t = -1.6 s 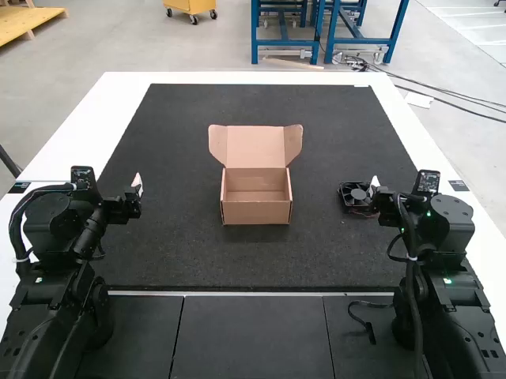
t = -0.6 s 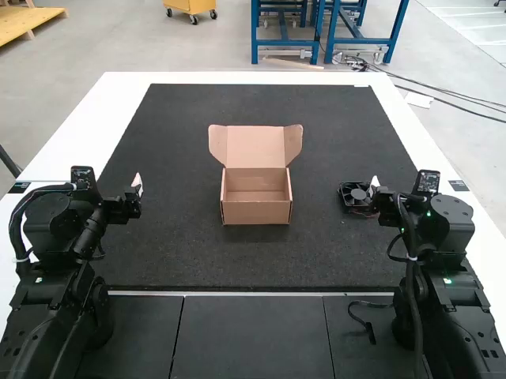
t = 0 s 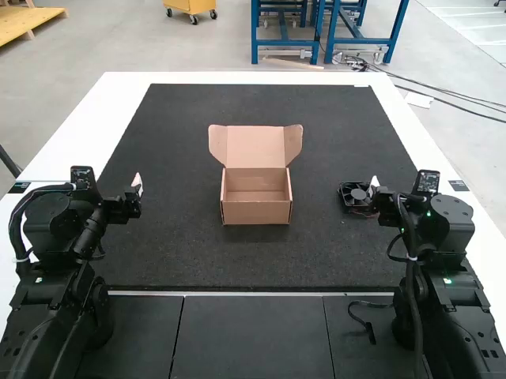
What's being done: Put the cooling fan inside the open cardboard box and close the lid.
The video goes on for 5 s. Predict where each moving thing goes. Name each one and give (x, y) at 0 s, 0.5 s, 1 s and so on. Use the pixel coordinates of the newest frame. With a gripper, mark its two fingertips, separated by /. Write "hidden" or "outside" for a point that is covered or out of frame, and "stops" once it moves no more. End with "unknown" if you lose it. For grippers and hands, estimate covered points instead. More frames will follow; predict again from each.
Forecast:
left gripper: (138, 173)/(92, 175) (134, 163)/(87, 165) (130, 154)/(83, 154) (111, 116)/(61, 119) (128, 121)/(81, 115) (155, 129)/(113, 121) (181, 137)/(141, 127) (206, 144)/(167, 133) (218, 152)/(181, 139) (213, 162)/(178, 146) (209, 171)/(176, 152)
right gripper: (375, 176)/(418, 180) (378, 167)/(421, 172) (382, 159)/(425, 165) (378, 161)/(420, 167) (377, 152)/(416, 153) (376, 168)/(413, 166) (377, 179)/(414, 176) (379, 188)/(415, 183) (379, 192)/(415, 189) (377, 191)/(413, 190) (374, 190)/(410, 192)

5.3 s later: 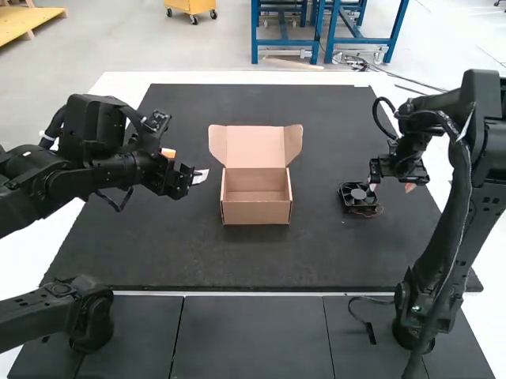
black cooling fan: (358, 197) (358, 197) (358, 197) (358, 197) (358, 197) (358, 198) (359, 198) (360, 197) (364, 185) (368, 178) (362, 178)
left gripper: (209, 171)/(176, 152) (209, 170)/(176, 151) (209, 168)/(176, 149) (209, 165)/(176, 146) (209, 165)/(176, 146) (209, 165)/(176, 146) (209, 161)/(175, 142) (208, 161)/(174, 142) (202, 176)/(168, 156) (196, 184)/(163, 164) (194, 185)/(161, 165)
right gripper: (372, 191)/(407, 193) (371, 190)/(406, 192) (369, 194)/(404, 195) (369, 196)/(403, 198) (369, 195)/(403, 197) (370, 198)/(400, 201) (371, 198)/(383, 201) (373, 197)/(379, 200) (379, 186)/(385, 190) (385, 182)/(391, 187) (381, 183)/(387, 189)

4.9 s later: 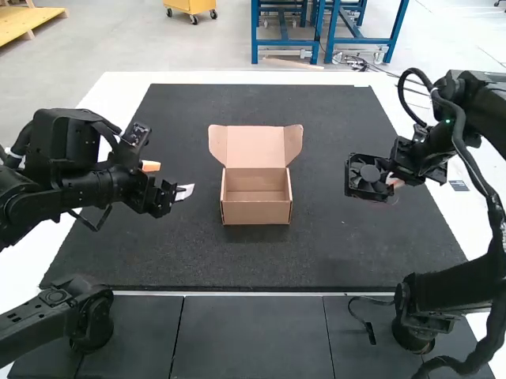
black cooling fan: (368, 177) (338, 182) (308, 179) (283, 193) (272, 186) (261, 179) (252, 173) (251, 176) (252, 179) (252, 183) (253, 188)
right gripper: (387, 182)/(393, 188) (357, 186)/(363, 191) (327, 182)/(334, 187) (302, 193)/(309, 197) (290, 187)/(297, 191) (278, 180)/(285, 184) (268, 176)/(275, 180) (266, 178)/(272, 183) (267, 181)/(273, 185) (267, 184)/(273, 188) (267, 189)/(273, 192)

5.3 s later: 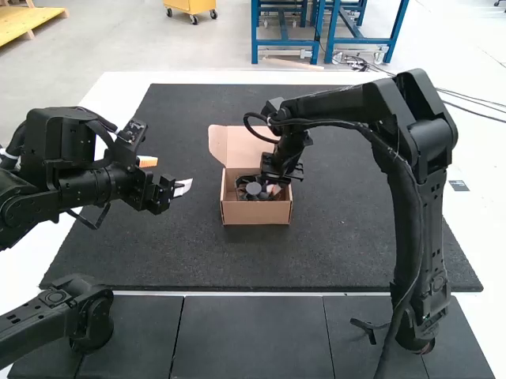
left gripper: (192, 180)/(157, 159) (193, 177)/(158, 156) (195, 172)/(160, 153) (198, 169)/(167, 153) (201, 162)/(179, 152) (203, 156)/(191, 150) (207, 139)/(204, 136) (208, 138)/(205, 135) (210, 133)/(208, 130) (208, 137)/(206, 133) (207, 140)/(204, 137)
right gripper: (267, 192)/(274, 195) (255, 179)/(275, 184) (247, 155)/(281, 163) (259, 139)/(288, 144) (275, 138)/(293, 139) (292, 137)/(299, 134) (286, 144)/(289, 141) (289, 135)/(291, 132) (286, 133)/(288, 130) (284, 134)/(287, 131) (283, 136)/(285, 132)

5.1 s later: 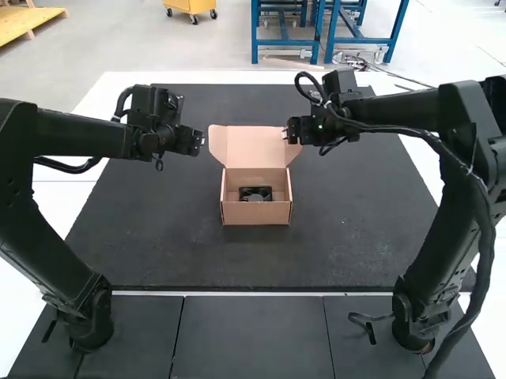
left gripper: (206, 141)/(204, 137) (208, 140)/(205, 136) (209, 139)/(207, 136) (211, 139)/(208, 135) (212, 139)/(209, 136) (214, 140)/(212, 137) (217, 141)/(215, 138) (224, 145)/(222, 142) (226, 148)/(224, 145) (227, 150)/(225, 147) (229, 153)/(226, 149)
right gripper: (282, 136)/(285, 133) (284, 136)/(286, 132) (286, 135)/(288, 132) (287, 135)/(290, 132) (288, 135)/(291, 132) (288, 136)/(291, 133) (287, 140)/(290, 137) (286, 145)/(289, 142) (287, 151)/(289, 148) (288, 157)/(290, 154) (287, 160)/(290, 157)

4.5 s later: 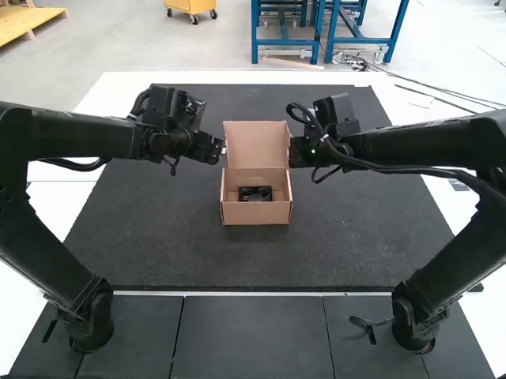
brown cardboard box with lid: (256, 174) (256, 174) (256, 175) (255, 175) (255, 177) (254, 179) (253, 181) (253, 185) stops
left gripper: (227, 150)/(225, 147) (229, 153)/(226, 149) (229, 152)/(226, 149) (228, 150)/(225, 147) (225, 156)/(222, 152) (222, 163)/(219, 160) (219, 169)/(217, 166) (218, 172)/(216, 169) (217, 177)/(215, 174) (217, 166)/(216, 163) (218, 155)/(216, 152)
right gripper: (288, 157)/(290, 154) (287, 160)/(290, 157) (286, 161)/(289, 158) (285, 163)/(288, 159) (282, 168)/(285, 165) (282, 173)/(284, 170) (279, 180)/(282, 176) (280, 188)/(282, 185) (283, 197)/(285, 194) (281, 194)/(283, 191) (279, 191)/(280, 187)

